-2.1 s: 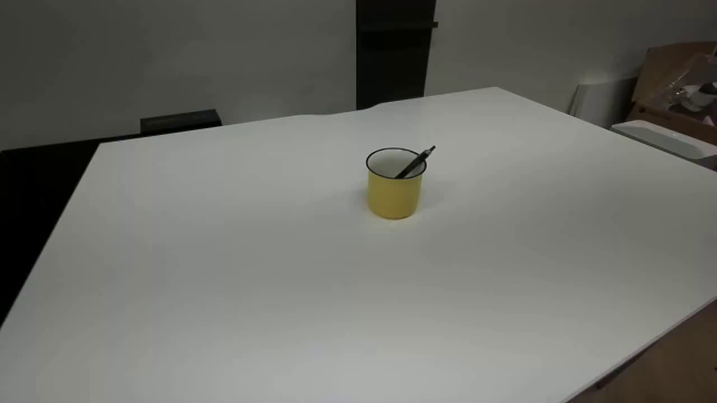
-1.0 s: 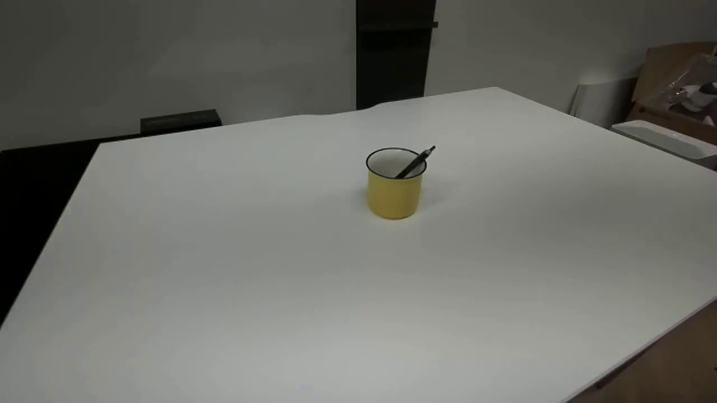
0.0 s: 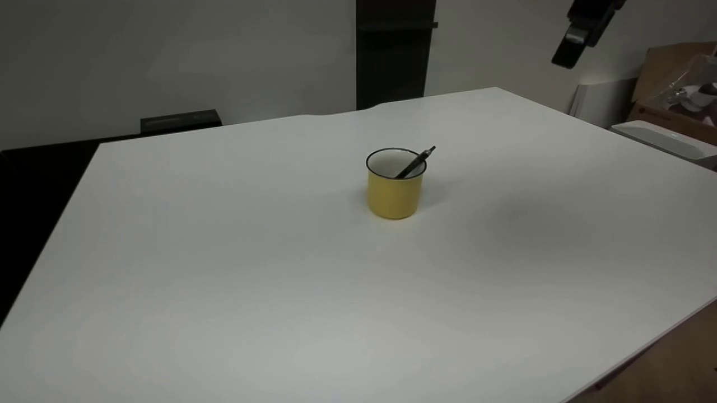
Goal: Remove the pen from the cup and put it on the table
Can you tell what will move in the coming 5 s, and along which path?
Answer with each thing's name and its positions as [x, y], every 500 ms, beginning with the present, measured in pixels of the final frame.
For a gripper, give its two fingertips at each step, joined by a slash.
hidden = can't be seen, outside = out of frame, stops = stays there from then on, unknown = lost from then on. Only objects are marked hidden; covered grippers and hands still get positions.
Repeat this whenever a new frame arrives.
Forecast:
gripper: [584, 41]/[564, 61] [524, 60]/[485, 75] [477, 117]/[435, 130] [445, 138]/[402, 149] [430, 142]/[402, 148] [424, 147]/[420, 148] [437, 139]/[431, 140] [446, 133]/[414, 136] [464, 140]/[416, 143] [453, 152]/[428, 154] [440, 161]/[439, 161]

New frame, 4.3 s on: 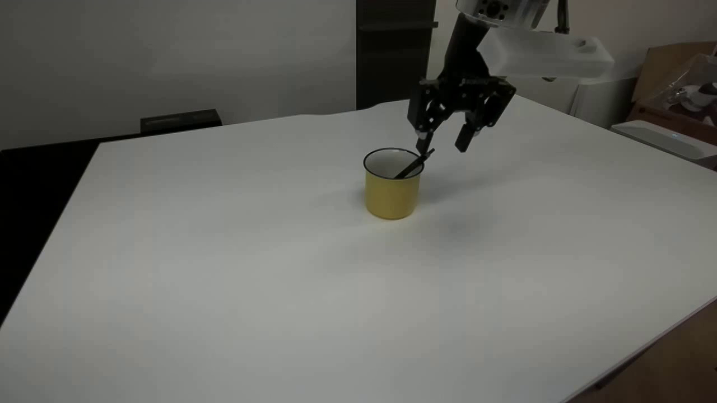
gripper: [459, 147]/[423, 150] [445, 156]/[435, 157] [441, 163]/[437, 163] [443, 151]/[414, 153] [446, 143]/[399, 145] [431, 153]/[407, 154] [419, 153]/[418, 153] [427, 156]/[413, 157] [434, 145]/[408, 154] [433, 149]/[419, 155] [431, 155]/[429, 156]

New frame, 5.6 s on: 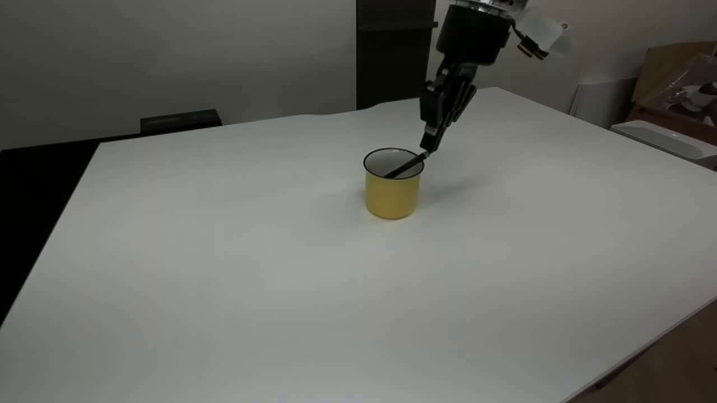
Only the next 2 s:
black pen: [401, 169] [411, 120] [431, 64] [452, 69] [448, 114]
gripper: [430, 148]/[428, 148] [423, 77]/[421, 78] [442, 8]/[441, 9] [485, 42]/[483, 42] [471, 92]/[469, 93]

